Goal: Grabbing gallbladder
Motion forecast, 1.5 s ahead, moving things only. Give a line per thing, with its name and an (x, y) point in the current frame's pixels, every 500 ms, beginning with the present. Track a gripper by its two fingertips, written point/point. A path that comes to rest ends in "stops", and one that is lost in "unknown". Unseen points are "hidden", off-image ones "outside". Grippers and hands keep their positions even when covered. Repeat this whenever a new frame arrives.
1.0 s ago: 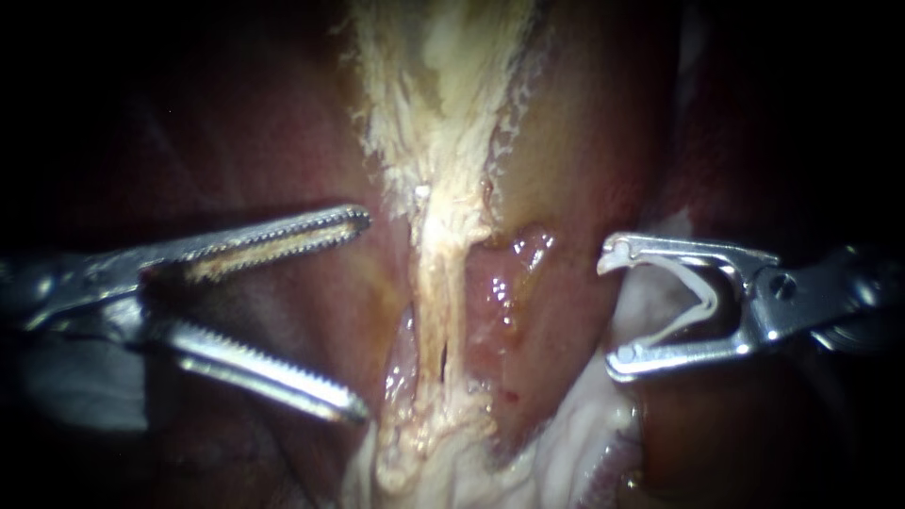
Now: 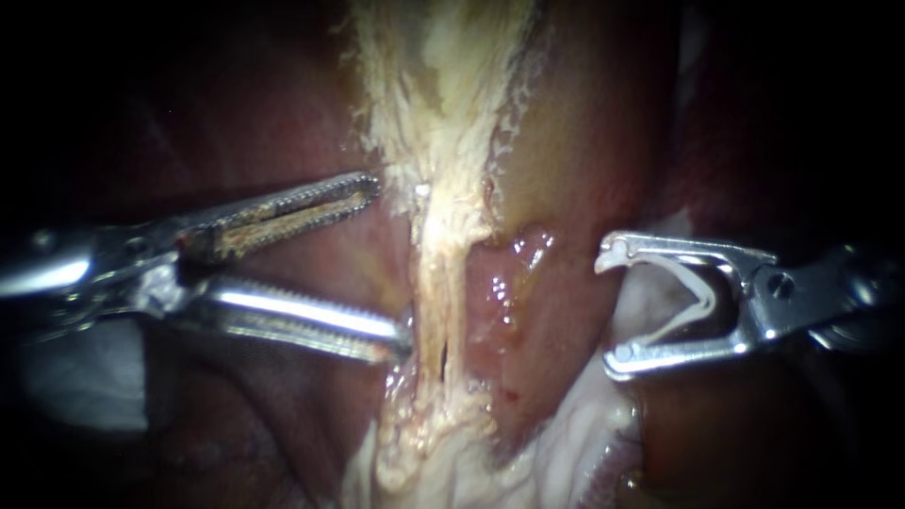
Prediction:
left gripper: (378, 185)/(407, 348) (410, 171)/(456, 281) (422, 177)/(455, 217) (419, 185)/(427, 204)

